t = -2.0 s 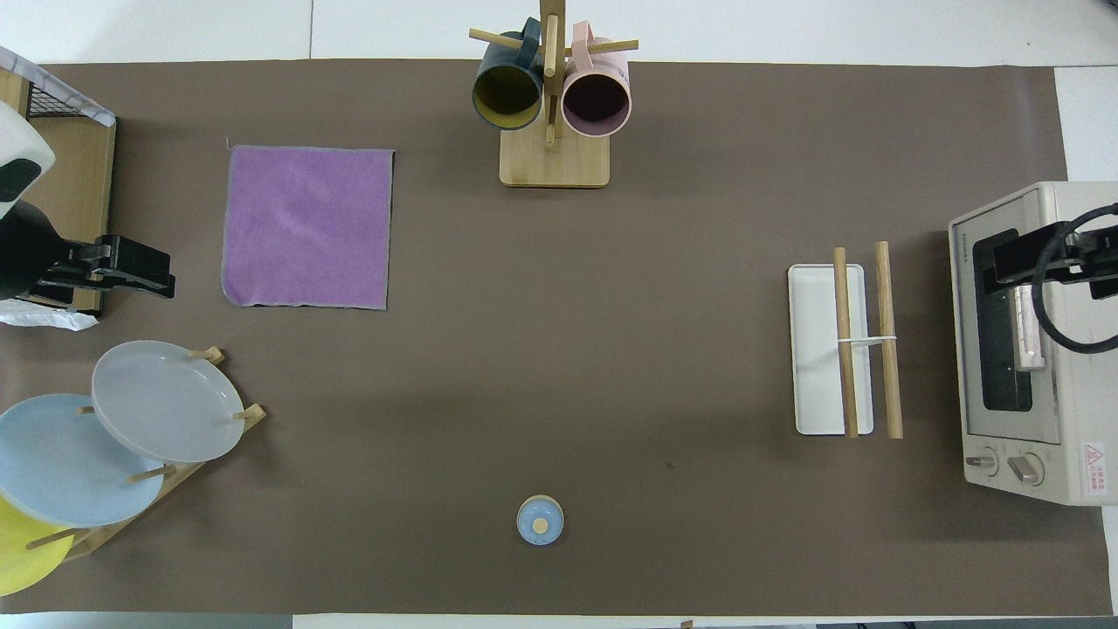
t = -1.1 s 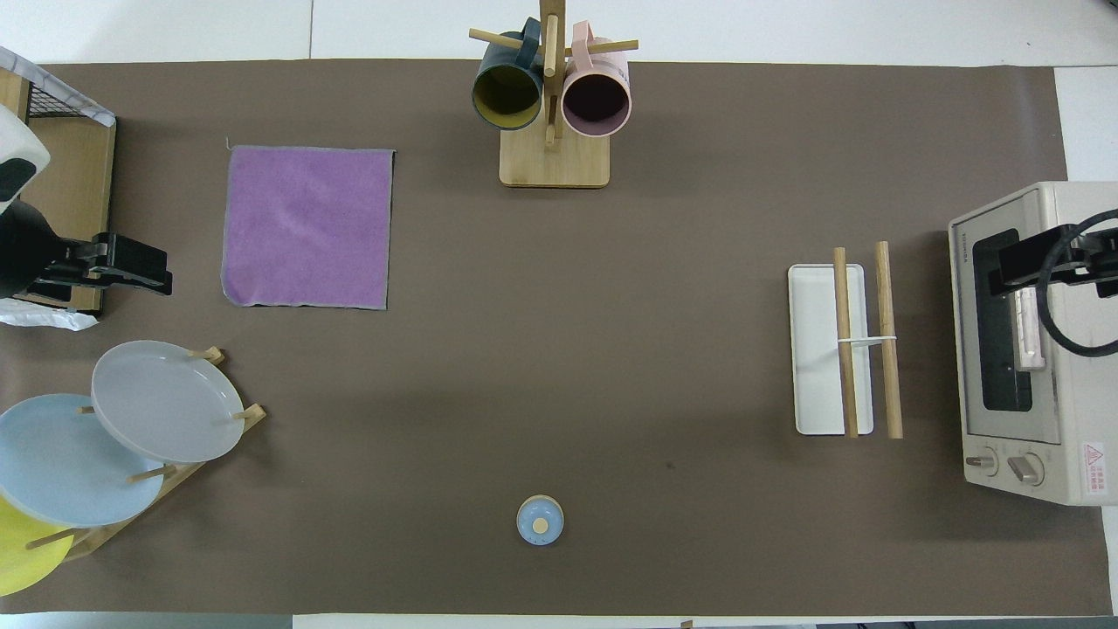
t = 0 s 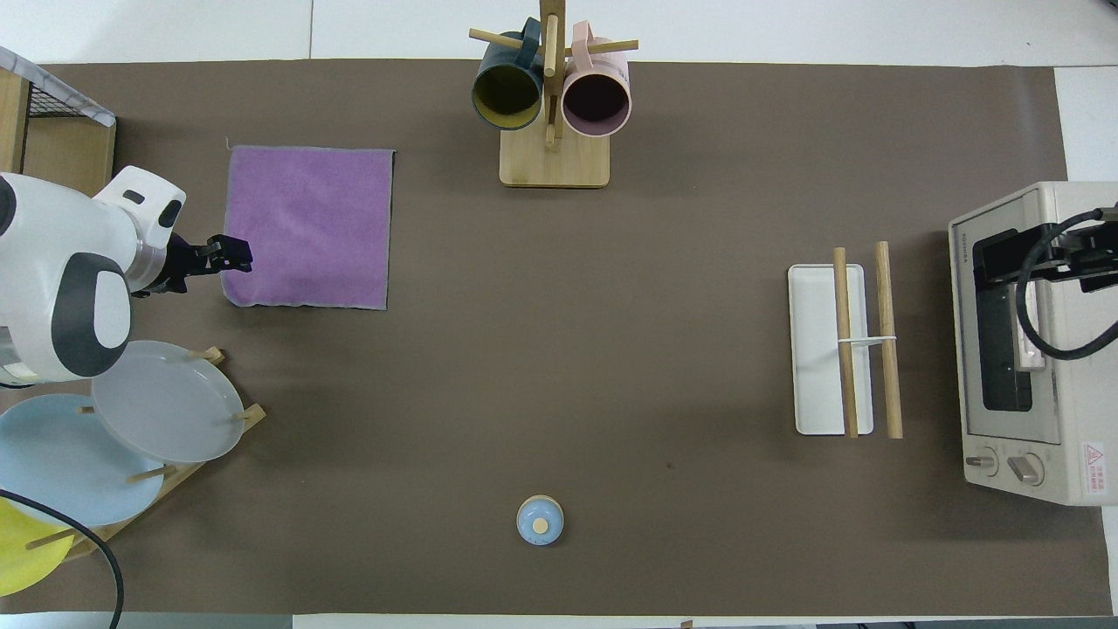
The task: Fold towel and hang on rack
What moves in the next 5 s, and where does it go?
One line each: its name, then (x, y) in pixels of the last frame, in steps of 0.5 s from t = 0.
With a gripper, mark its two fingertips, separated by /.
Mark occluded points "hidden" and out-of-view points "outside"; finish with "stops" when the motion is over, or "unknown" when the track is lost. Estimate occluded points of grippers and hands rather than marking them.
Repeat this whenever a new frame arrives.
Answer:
purple and grey towel: (307, 227) (307, 227) (307, 227) (307, 227) (308, 227) (318, 227) (344, 229) (357, 239) stops
robot's left gripper: (243, 263)/(183, 283) (240, 268)/(193, 290) (230, 274)/(209, 285) (224, 280)/(223, 280) (221, 277)/(221, 277) (260, 260)/(259, 261) (336, 265)/(336, 265) (368, 296)/(367, 296) (384, 286)/(335, 286) (333, 258)/(277, 265) (345, 268)/(297, 273)
robot's right gripper: (1084, 279)/(984, 279) (1076, 282)/(978, 282) (1053, 269)/(955, 272) (985, 253)/(887, 258) (919, 249)/(823, 252) (899, 253)/(806, 255) (899, 252)/(805, 255) (899, 255)/(806, 257) (896, 256)/(804, 258) (885, 252)/(792, 253) (858, 254)/(767, 253)

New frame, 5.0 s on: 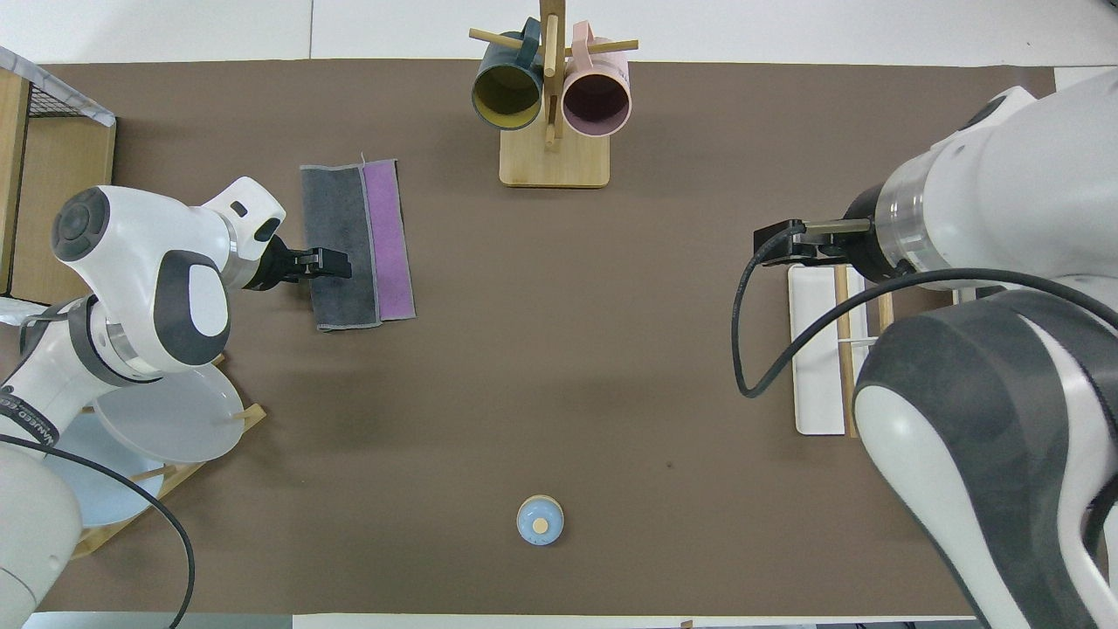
purple and grey towel: (358, 243) (358, 243) (358, 243) (354, 243) (353, 252) (394, 249) (430, 252) (480, 246) (501, 247) stops
robot's left gripper: (345, 268)/(296, 273) (343, 273)/(303, 277) (335, 281)/(318, 282) (323, 282)/(322, 282) (317, 252)/(316, 252) (372, 228)/(371, 229) (410, 221)/(410, 222) (473, 213)/(473, 215) (498, 214)/(498, 215) stops
robot's right gripper: (862, 254)/(770, 253) (833, 259)/(742, 257) (833, 259)/(743, 257) (824, 264)/(733, 258) (786, 279)/(697, 263) (709, 293)/(633, 249) (635, 278)/(601, 193) (562, 249)/(567, 152) (534, 255)/(546, 163) (531, 245)/(535, 173) (531, 208)/(531, 204)

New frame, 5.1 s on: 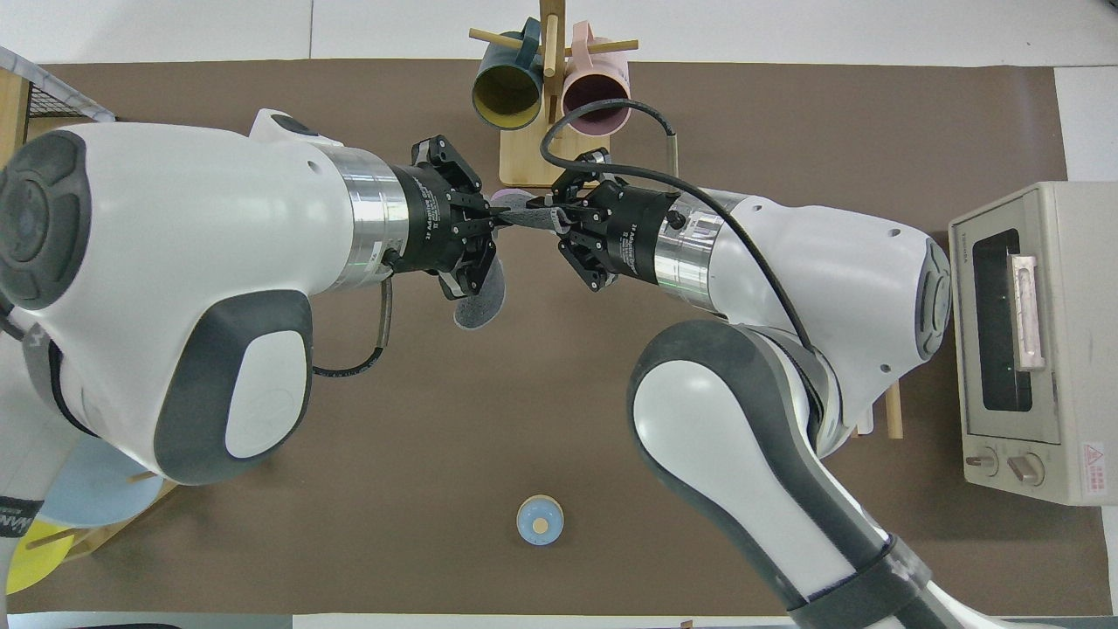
purple and grey towel: (500, 250) (653, 258) (768, 307) (843, 350) (868, 356) (884, 347) (881, 343) (856, 348) stops
robot's left gripper: (500, 214)/(500, 216) (508, 202)/(516, 245) (454, 174)/(451, 265) (309, 176)/(275, 251) (240, 227)/(166, 262) (188, 258)/(94, 265) (198, 276)/(106, 280) (189, 272)/(96, 278) (187, 268)/(95, 276) (174, 267)/(82, 277) (173, 267)/(81, 277)
robot's right gripper: (535, 207)/(534, 205) (646, 238)/(645, 237) (795, 297)/(794, 296) (868, 339)/(867, 338) (926, 337)/(924, 337) (939, 331)/(938, 331) (950, 334)/(932, 334) (1008, 336)/(938, 340) (1100, 314)/(1014, 323) (1094, 307)/(997, 315) (1109, 273)/(1008, 279)

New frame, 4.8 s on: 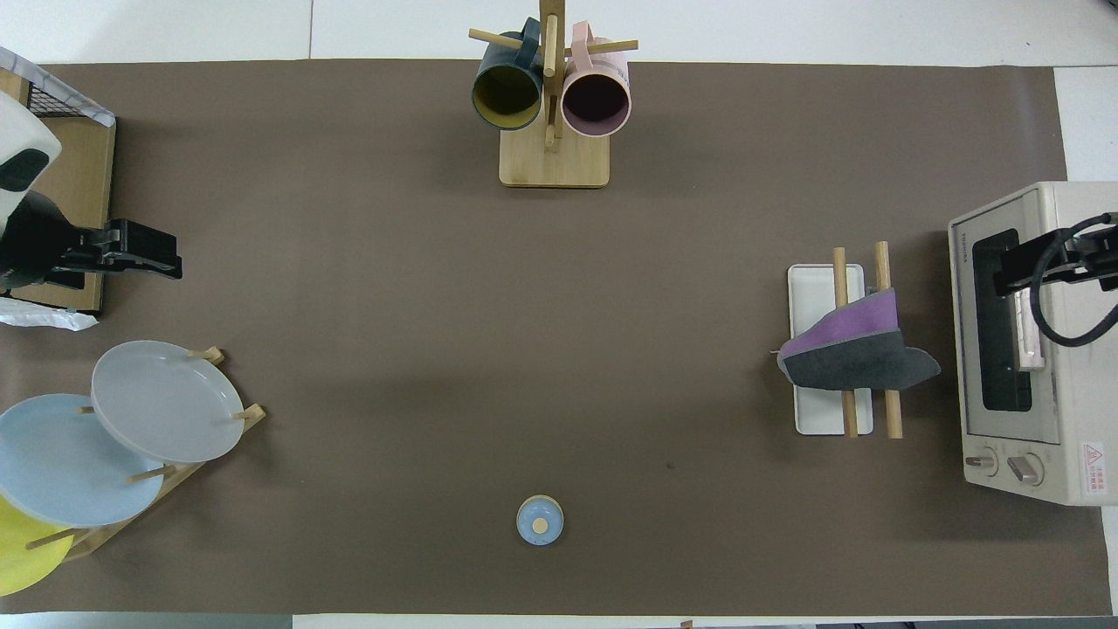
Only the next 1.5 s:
robot's right gripper: (1103, 281)/(1005, 285) outside/(1021, 296) stops

